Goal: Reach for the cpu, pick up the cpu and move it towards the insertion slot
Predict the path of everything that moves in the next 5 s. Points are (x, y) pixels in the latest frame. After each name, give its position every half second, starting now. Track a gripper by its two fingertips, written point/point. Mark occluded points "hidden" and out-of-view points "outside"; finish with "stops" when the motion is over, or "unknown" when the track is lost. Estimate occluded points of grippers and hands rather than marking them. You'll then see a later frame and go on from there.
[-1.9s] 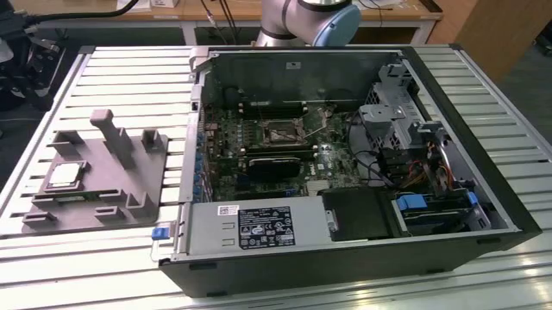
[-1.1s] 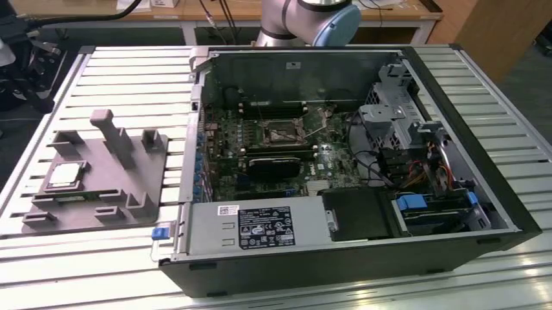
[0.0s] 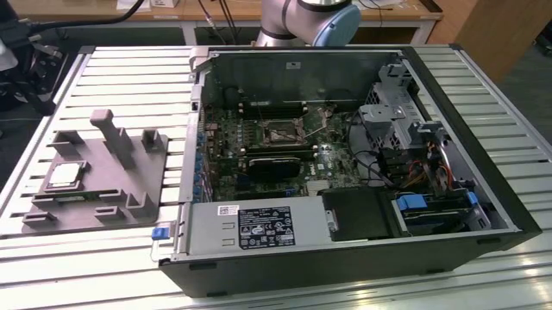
gripper: (57, 111)/(57, 111) (58, 113)/(57, 113) (59, 115)/(58, 115) (60, 116)/(59, 116) (61, 119)/(61, 119) (63, 123)/(63, 123) (66, 126)/(65, 126) (66, 128)/(66, 128) (66, 131)/(66, 131) (66, 133)/(65, 133) (63, 136)/(63, 136)

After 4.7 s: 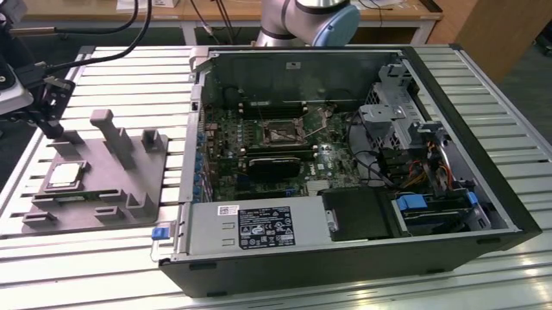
gripper: (65, 134)/(64, 134) (63, 137)/(62, 137) (61, 139)/(60, 139) (60, 142)/(60, 142) (60, 145)/(60, 146) (59, 148)/(59, 148) (59, 151)/(59, 151) (59, 153)/(59, 153) (60, 155)/(59, 155) (60, 157)/(60, 157) (61, 160)/(61, 160)

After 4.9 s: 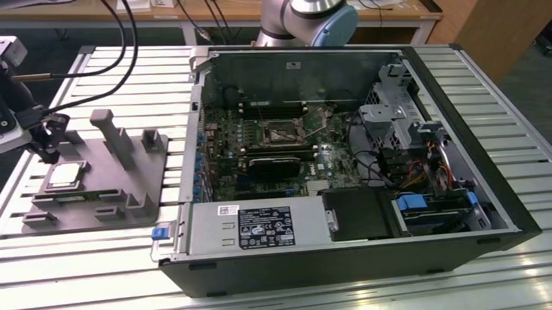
gripper: (61, 159)/(61, 159) (62, 162)/(61, 162) (63, 165)/(63, 165) (65, 168)/(65, 168) (67, 171)/(67, 171) (68, 173)/(68, 173) (69, 175)/(69, 175) (69, 175)/(69, 175) (73, 175)/(65, 176) (78, 174)/(60, 176) (83, 173)/(54, 176)

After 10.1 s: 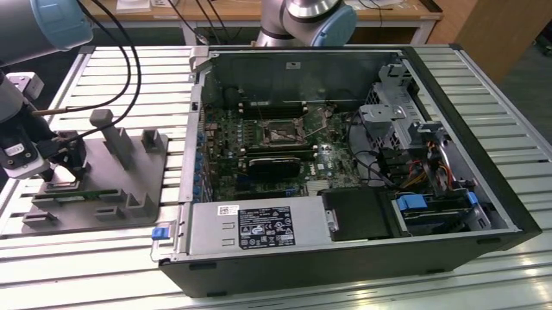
silver square CPU: (66, 174) (64, 173) (62, 171) (60, 169) (57, 166) (54, 163) (51, 161) (48, 158) (44, 155) (40, 151) (36, 147)
gripper: (85, 175)/(60, 177) (84, 175)/(59, 177) (83, 173)/(57, 175) (81, 171)/(55, 173) (78, 168)/(52, 170) (76, 165)/(50, 167) (74, 162)/(47, 165) (72, 160)/(44, 162) (69, 157)/(41, 159) (66, 153)/(38, 155) (62, 149)/(33, 151)

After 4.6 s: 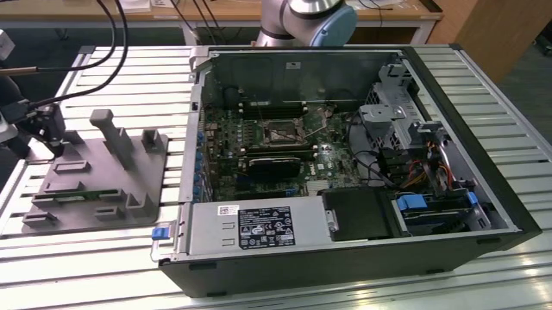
silver square CPU: (40, 151) (35, 146) (31, 142) (26, 137) (20, 131) (15, 125) (9, 119) (4, 112) (1, 106) hidden hidden
gripper: (65, 152)/(37, 154) (61, 148)/(32, 150) (57, 143)/(27, 145) (53, 138)/(22, 140) (47, 132)/(16, 134) (42, 126)/(10, 128) (38, 121)/(5, 122) (33, 115)/outside (26, 107)/outside (19, 99)/outside (13, 91)/outside

